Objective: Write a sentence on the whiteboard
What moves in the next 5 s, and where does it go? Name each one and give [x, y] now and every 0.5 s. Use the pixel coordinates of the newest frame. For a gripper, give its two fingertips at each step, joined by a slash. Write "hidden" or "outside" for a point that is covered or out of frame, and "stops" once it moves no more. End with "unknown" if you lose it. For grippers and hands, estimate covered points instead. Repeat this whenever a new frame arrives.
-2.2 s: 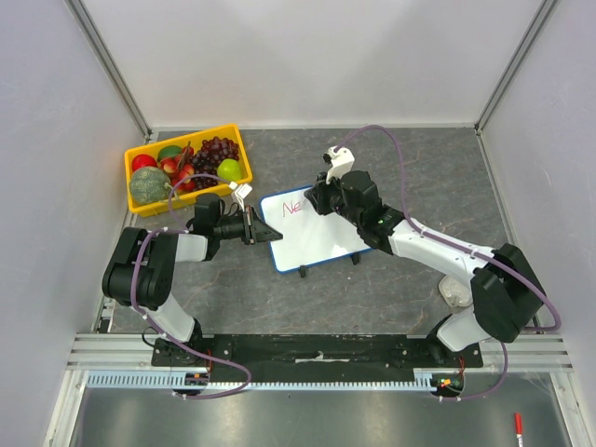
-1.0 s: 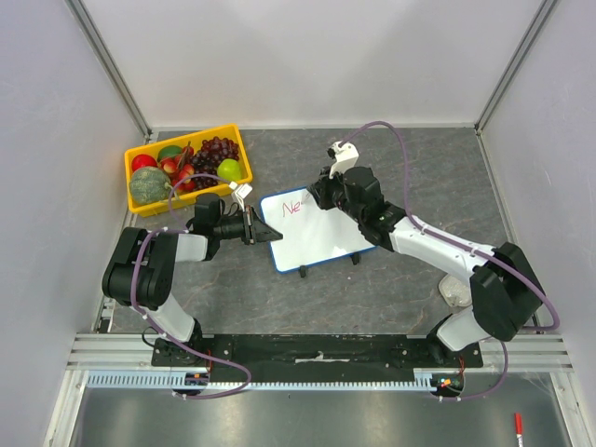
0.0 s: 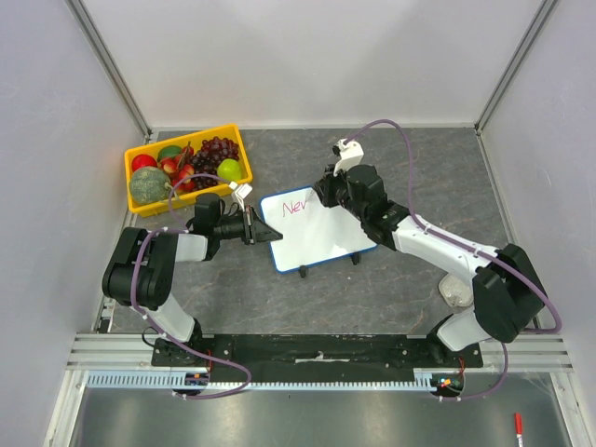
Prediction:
whiteboard marker: [320, 186] [322, 188] [323, 191] [324, 190] [323, 186] [326, 181] [330, 177] [330, 179] [330, 180] [330, 181] [330, 186]
robot's right gripper: [316, 183]/[318, 182] [316, 182]/[319, 182] [318, 189]/[321, 188] [319, 188]/[321, 187] [319, 183]/[321, 182] [322, 177]/[324, 176] [329, 174]/[331, 173] [326, 178]/[328, 177] [326, 177]/[328, 177] [326, 177]/[328, 177] [327, 186]/[329, 185]

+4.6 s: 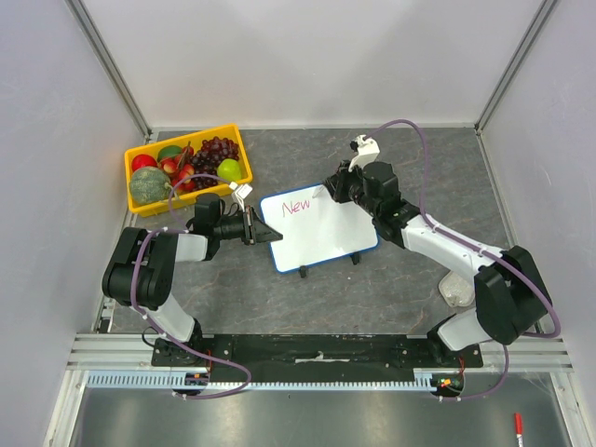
robot's right gripper: [326, 179]/[328, 179] [327, 187]/[329, 187] [326, 184]/[328, 183] [328, 181]/[331, 180] [330, 183]/[332, 183] [328, 187]/[330, 186] [331, 182]/[333, 182] [333, 180]/[335, 180] [332, 183]/[334, 182] [335, 181]/[337, 181] [338, 177]/[340, 177]

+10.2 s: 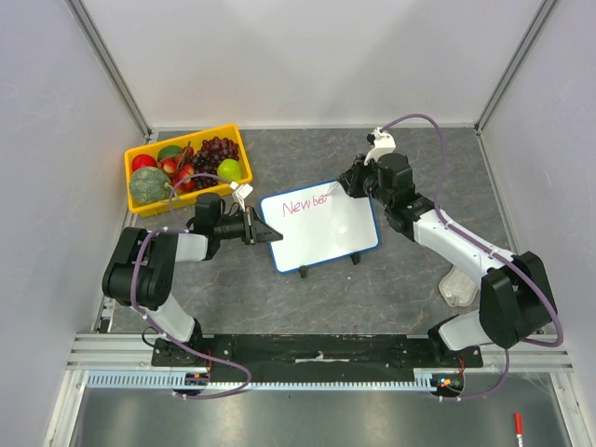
robot's right gripper: [340, 176]/[343, 176] [341, 182]/[344, 182] [339, 189]/[341, 188] [335, 186]/[337, 186] [342, 173]/[345, 173] [344, 174]/[347, 174] [345, 176]/[347, 176] [346, 179]/[348, 179] [345, 170]/[347, 170] stops

